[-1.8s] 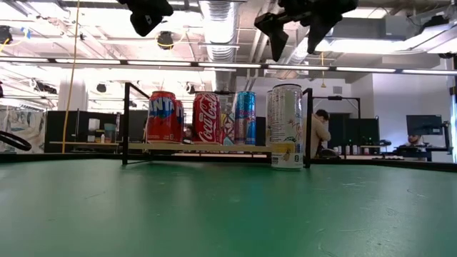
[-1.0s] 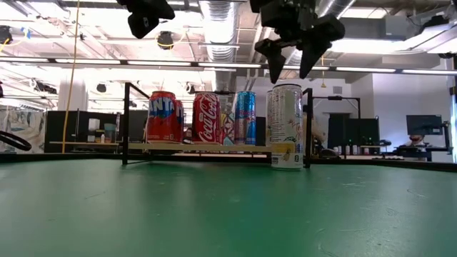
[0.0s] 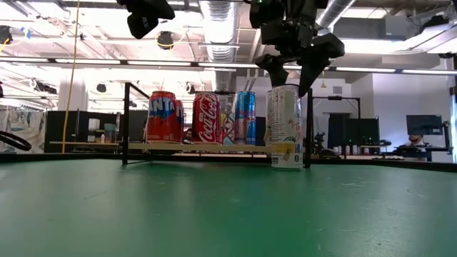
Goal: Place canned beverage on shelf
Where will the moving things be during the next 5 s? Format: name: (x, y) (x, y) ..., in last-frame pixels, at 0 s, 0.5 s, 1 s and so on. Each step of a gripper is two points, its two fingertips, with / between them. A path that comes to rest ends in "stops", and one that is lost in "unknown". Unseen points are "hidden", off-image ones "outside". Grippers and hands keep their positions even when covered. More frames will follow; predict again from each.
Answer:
robot's right gripper: (297, 102)/(273, 104) (298, 98)/(292, 104) (280, 95)/(289, 102) (277, 93)/(287, 101) (280, 92)/(286, 101) (279, 91)/(282, 100) (285, 88)/(278, 98) (285, 89)/(276, 98) (293, 92)/(280, 100) (291, 90)/(269, 94) (290, 91)/(265, 94)

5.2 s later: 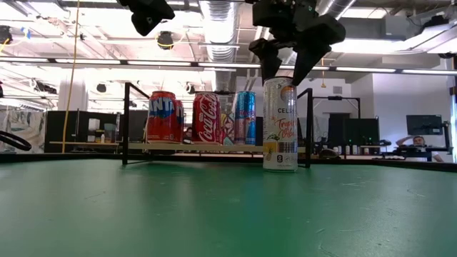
white Celsius can: (280, 125) (280, 125) (281, 125) (281, 125) (282, 124) (289, 112) (285, 108) (280, 112) (278, 114) (280, 114) (283, 113)
robot's right gripper: (291, 91)/(264, 93) (292, 89)/(261, 91) (295, 91)/(263, 92) (294, 91)/(264, 92) (289, 91)/(267, 93) (298, 77)/(280, 80) (292, 83)/(281, 83) (287, 87)/(278, 86) (283, 92)/(274, 89) (290, 90)/(280, 88) (283, 91)/(274, 90)

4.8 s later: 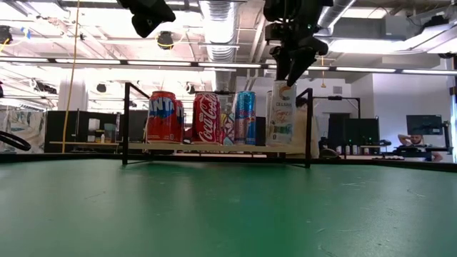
robot's right gripper: (286, 89)/(276, 88) (286, 91)/(276, 91) (288, 90)/(278, 90) (290, 91)/(279, 91) (287, 92)/(277, 90) (284, 84)/(274, 81) (287, 54)/(282, 63) (271, 77)/(270, 78) (273, 79)/(273, 80) (271, 92)/(271, 92) (272, 92)/(272, 92)

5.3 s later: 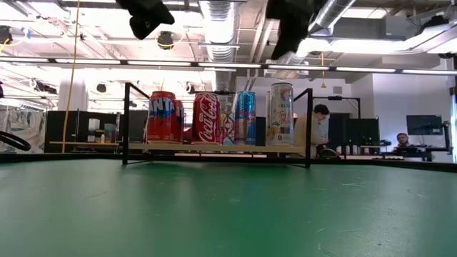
robot's left gripper: (173, 22)/(173, 22) outside outside outside (140, 6)/(140, 6) (130, 46)/(130, 46) (129, 73)/(129, 73) (118, 106)/(118, 106) (116, 110)/(116, 110) stops
robot's right gripper: (270, 67)/(270, 67) (296, 23)/(296, 23) (313, 29)/(313, 30) (333, 27)/(333, 28) (337, 37)/(337, 37) (353, 56)/(353, 57) (356, 80)/(356, 81) (356, 87)/(354, 88) stops

